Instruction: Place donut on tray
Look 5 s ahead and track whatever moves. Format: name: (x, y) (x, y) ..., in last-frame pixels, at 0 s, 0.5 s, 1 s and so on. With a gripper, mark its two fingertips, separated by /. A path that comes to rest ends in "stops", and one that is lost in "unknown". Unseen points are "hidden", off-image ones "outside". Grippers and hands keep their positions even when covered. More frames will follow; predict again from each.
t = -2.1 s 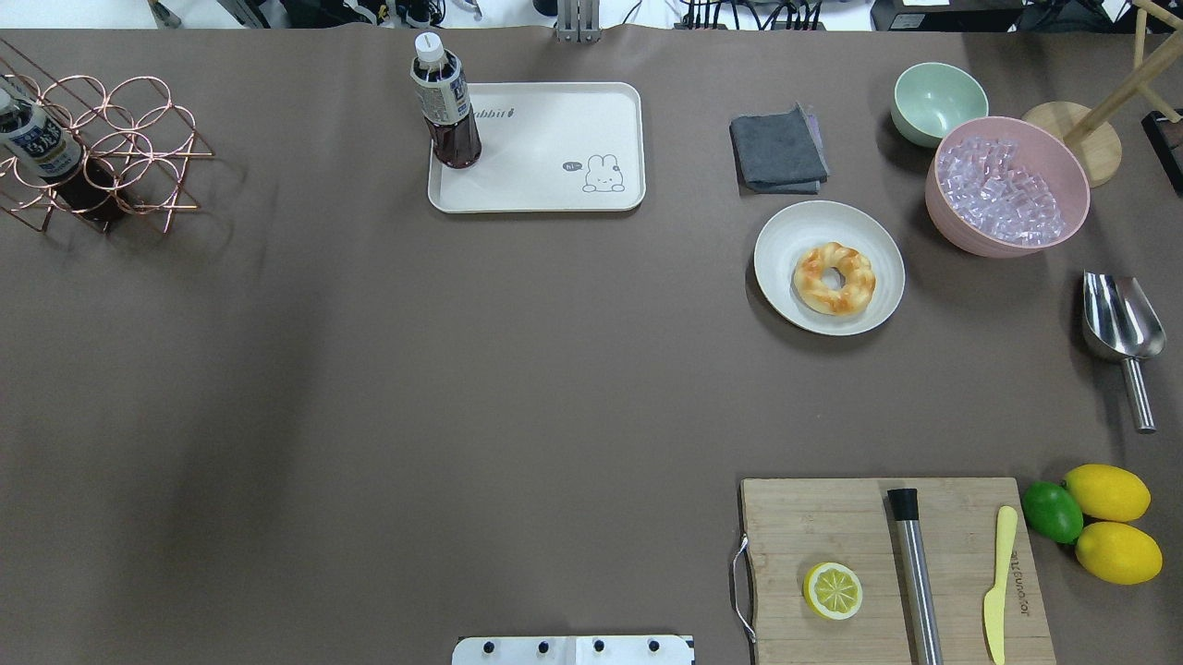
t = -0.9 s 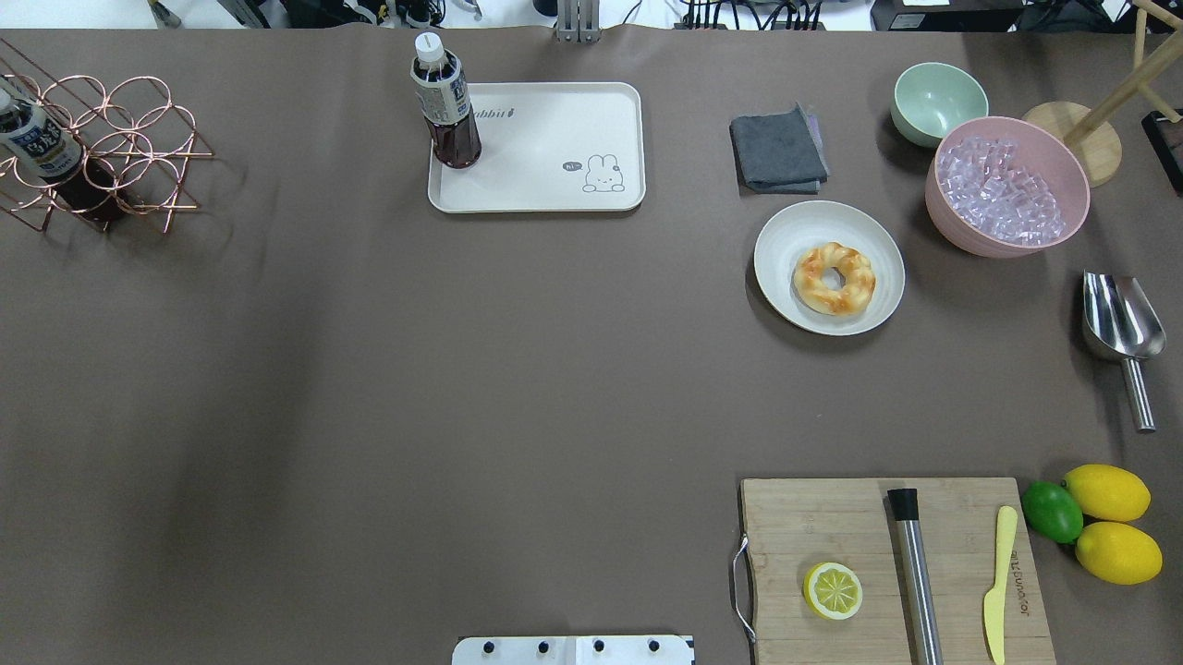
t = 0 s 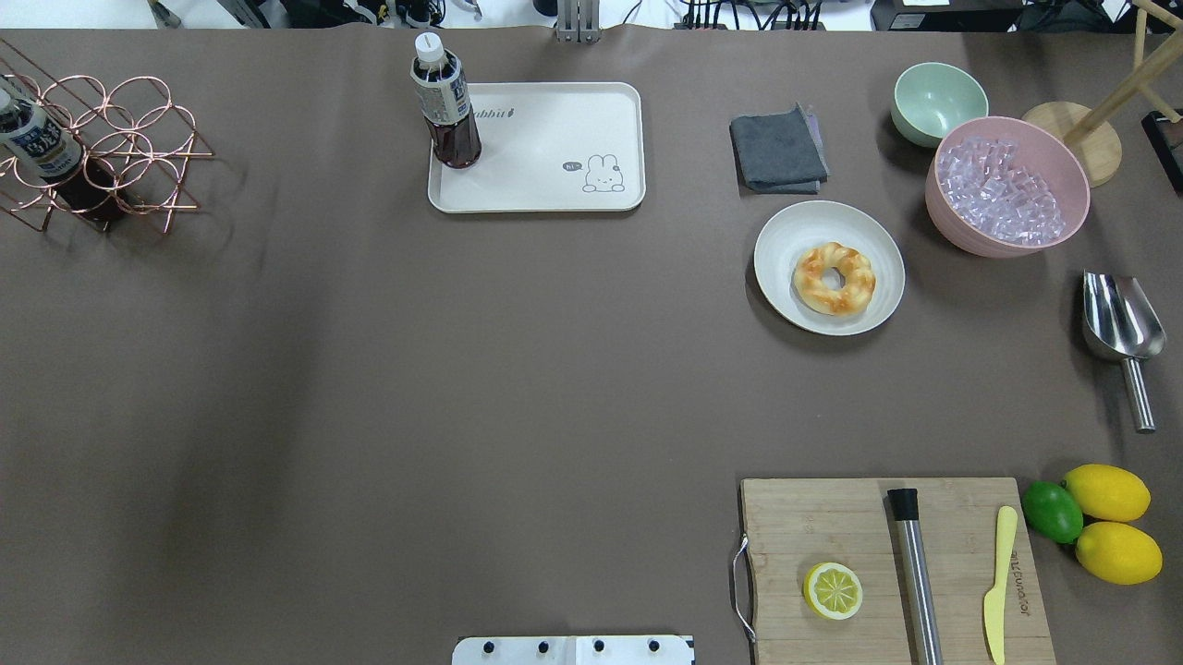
black robot gripper: outside outside outside (1135, 275)/(1181, 296) (1057, 264)/(1124, 286) (928, 265)/(1005, 288) (864, 281)/(932, 305) (869, 291)/(932, 315) (875, 296)/(933, 319) (875, 296)/(927, 318) (876, 297)/(921, 316)

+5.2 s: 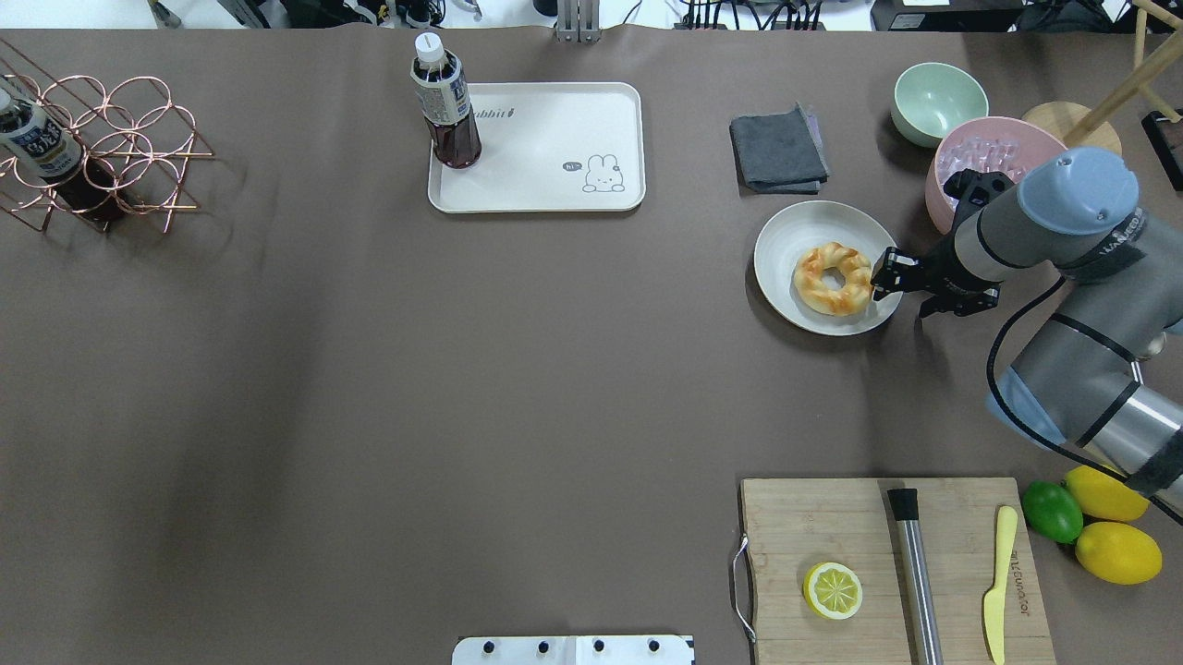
white round plate: (830, 268) (781, 219) (732, 170) (682, 126) (625, 128) (569, 129) (563, 131) (558, 139) stops
golden twisted donut: (834, 279) (786, 230) (738, 181) (690, 137) (633, 138) (576, 138) (570, 142) (565, 150) stops
black robot gripper: (876, 297)/(919, 316) (835, 246)/(865, 259) (793, 194)/(812, 203) (750, 148)/(758, 152) (688, 149)/(695, 152) (626, 150)/(633, 153) (620, 151)/(628, 155) (614, 153)/(629, 162) (628, 141)/(670, 157) (816, 167)/(851, 185) (1003, 193)/(1033, 213)

